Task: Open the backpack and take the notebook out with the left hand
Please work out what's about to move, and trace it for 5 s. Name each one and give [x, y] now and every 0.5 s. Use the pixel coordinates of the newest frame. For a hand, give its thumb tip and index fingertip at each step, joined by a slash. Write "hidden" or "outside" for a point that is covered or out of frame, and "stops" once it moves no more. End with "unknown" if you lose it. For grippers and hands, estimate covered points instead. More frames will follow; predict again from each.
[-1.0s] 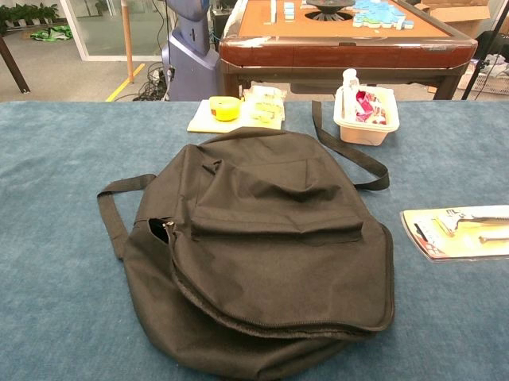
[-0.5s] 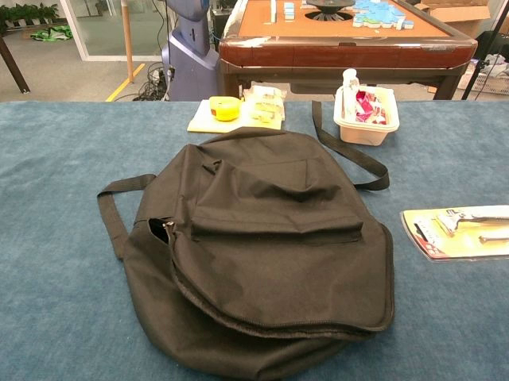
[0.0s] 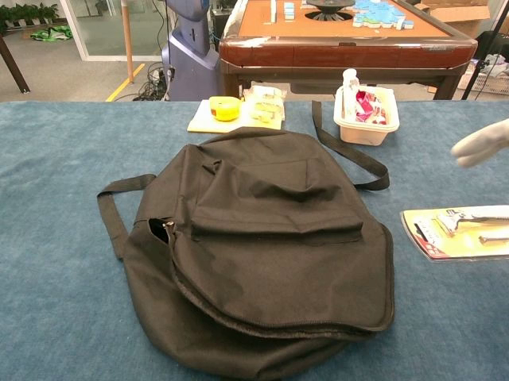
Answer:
black backpack: [256, 251] [256, 251] [256, 251] [256, 251] [255, 250] [255, 246] [256, 232] [257, 221] [257, 221] [259, 221] [261, 223]
left robot hand: outside outside outside outside outside outside [16, 142]/[36, 109] [98, 200]/[143, 169] [162, 251]/[208, 216] [184, 278]/[244, 232] [200, 285]/[260, 236]
right robot hand: [507, 282]/[453, 152] [394, 325]/[306, 199] [312, 345]/[236, 225] [266, 328]/[209, 226] [265, 247]/[247, 203] [256, 175]/[245, 151] [251, 120]/[239, 99] [233, 93]/[224, 74] [235, 93]/[226, 73] [246, 95]/[237, 75] [252, 99]/[243, 79]

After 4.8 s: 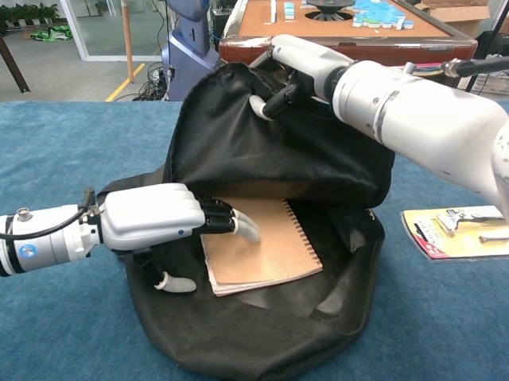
black backpack: [260, 222] [263, 223] [266, 222] [266, 222] [266, 221] [266, 223] [263, 231] [257, 244] [255, 248] stops
brown spiral notebook: [252, 235] [255, 234] [261, 230] [265, 221] [259, 216] [243, 197] [202, 131] [142, 69] [105, 48] [117, 67] [134, 156]
left robot hand: [194, 287]/[256, 240] [209, 282]/[267, 230] [224, 275]/[273, 229] [232, 243]/[265, 234] [228, 210]/[258, 219] [209, 155]/[240, 171] [141, 48]/[178, 57] outside outside [83, 0]/[111, 2] [134, 122]/[166, 104]
right robot hand: [251, 98]/[243, 78] [253, 100]/[244, 80] [256, 101]/[247, 82] [263, 98]/[254, 79] [276, 98]/[267, 79] [289, 102]/[280, 82] [288, 115]/[279, 95] [267, 169]/[238, 110] [287, 179]/[236, 81] [383, 120]/[337, 16] [453, 99]/[416, 5]

